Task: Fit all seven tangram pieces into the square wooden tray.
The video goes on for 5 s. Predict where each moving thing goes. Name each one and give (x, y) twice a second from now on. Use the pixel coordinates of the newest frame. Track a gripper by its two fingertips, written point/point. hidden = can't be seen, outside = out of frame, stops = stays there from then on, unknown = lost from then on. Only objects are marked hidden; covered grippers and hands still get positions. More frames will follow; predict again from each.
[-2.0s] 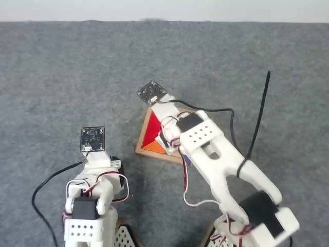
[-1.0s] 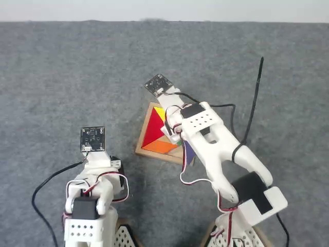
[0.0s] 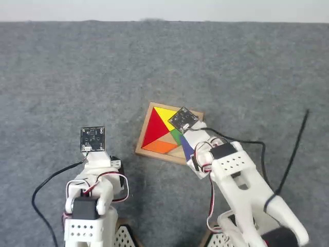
purple triangle piece: (188, 149) (181, 148) (174, 146) (173, 146) (173, 147) (175, 149) (175, 149) (175, 149) (175, 148) (174, 148) hidden
right gripper: (198, 156)/(202, 154) (191, 153)/(194, 151) (183, 150)/(187, 148) (176, 145)/(180, 143) (169, 140)/(173, 137) (178, 132)/(182, 130) (186, 128)/(190, 125) (188, 134)/(192, 131) (184, 150)/(188, 147) (182, 152)/(186, 149) (173, 155)/(176, 153)

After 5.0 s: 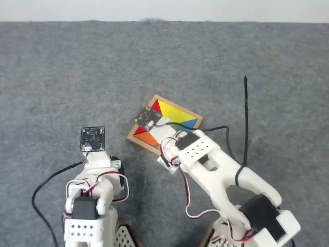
purple triangle piece: hidden hidden hidden (172, 136) (167, 139) (165, 141) (166, 143) (169, 146) (172, 148) stops
right gripper: (173, 155)/(176, 153) (170, 151)/(173, 148) (167, 135)/(171, 133) (181, 133)/(185, 130) (180, 139)/(184, 136) (177, 136)/(180, 134) (173, 133)/(177, 130) (164, 140)/(168, 137) (173, 142)/(176, 140) (203, 146)/(207, 145) (230, 152)/(235, 151)

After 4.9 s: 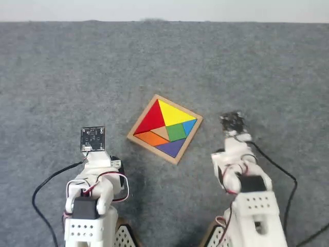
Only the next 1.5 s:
right gripper: (227, 150)/(231, 149) (245, 160)/(250, 160) stops

